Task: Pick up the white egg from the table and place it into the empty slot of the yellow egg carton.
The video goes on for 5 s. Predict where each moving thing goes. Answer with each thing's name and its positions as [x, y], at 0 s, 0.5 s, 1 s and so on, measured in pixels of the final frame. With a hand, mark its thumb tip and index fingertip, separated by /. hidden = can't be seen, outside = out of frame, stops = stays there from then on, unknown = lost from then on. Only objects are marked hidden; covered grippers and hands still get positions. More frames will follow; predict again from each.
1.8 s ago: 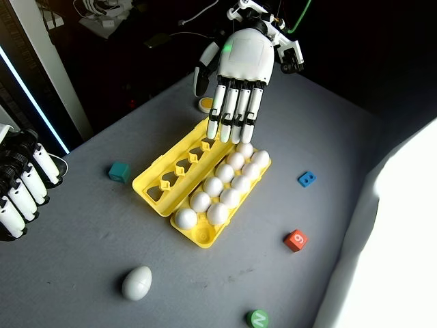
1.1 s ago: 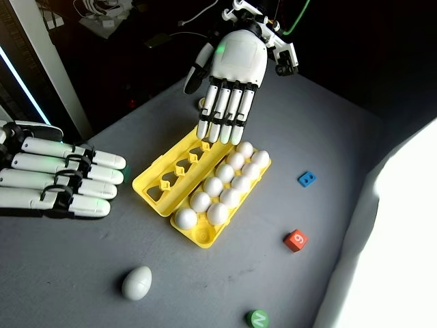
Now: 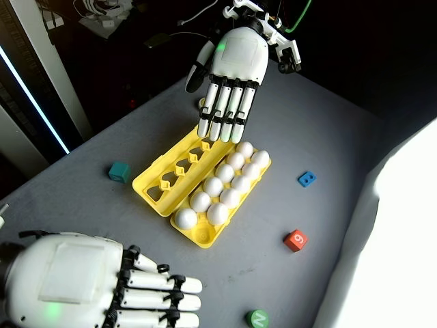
white egg: hidden hidden hidden [141, 282] [142, 282] [142, 281] [144, 279] [146, 279] [150, 277] hidden hidden
left robot hand: [113, 249]/[166, 275] [130, 261]/[173, 285] [128, 257]/[177, 293] [128, 262]/[171, 295] [128, 269]/[166, 297] [128, 275]/[161, 298] [130, 273]/[154, 295] [132, 273]/[153, 294] [132, 271]/[180, 290] [132, 272]/[180, 292] [132, 273]/[178, 294]

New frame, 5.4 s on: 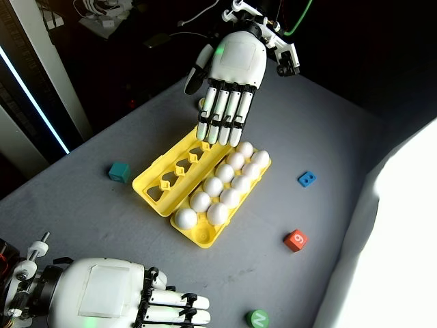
white egg: [152, 282] [150, 282] [150, 280] [150, 275] [150, 273] [149, 272] [151, 267] [152, 261] [154, 257] [154, 257] [153, 261]
left robot hand: [135, 272]/[168, 295] [135, 272]/[165, 295] [132, 273]/[160, 296] [130, 272]/[157, 294] [130, 272]/[155, 293] [131, 271]/[156, 291] [135, 257]/[169, 280] [139, 244]/[182, 270] [144, 234]/[195, 261] [150, 233]/[201, 260] [147, 236]/[199, 263]

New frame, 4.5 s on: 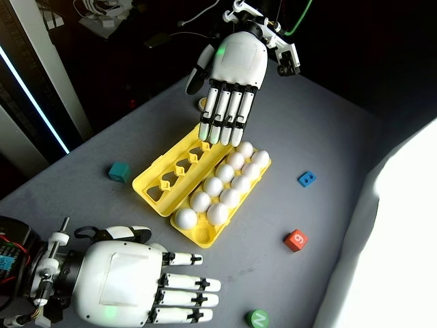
white egg: [154, 257] [153, 261] [152, 264] [152, 268] [166, 262] [189, 250] [213, 238] hidden hidden hidden hidden
left robot hand: [150, 233]/[201, 260] [147, 236]/[199, 263] [145, 240]/[196, 266] [142, 248]/[184, 274] [153, 246]/[190, 269] [174, 237]/[209, 256] [196, 227]/[228, 243] [205, 216]/[240, 230] [200, 214]/[236, 224] [199, 208]/[235, 225] [203, 201]/[236, 224]

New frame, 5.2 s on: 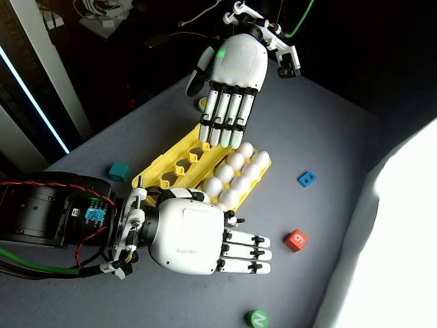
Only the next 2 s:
left robot hand: [206, 199]/[237, 222] [207, 200]/[239, 224] [200, 210]/[236, 241] [180, 213]/[214, 251] [175, 227]/[180, 249]
right robot hand: [189, 95]/[203, 141] [189, 95]/[203, 141] [190, 95]/[203, 141] [195, 98]/[210, 127] [211, 102]/[220, 113]

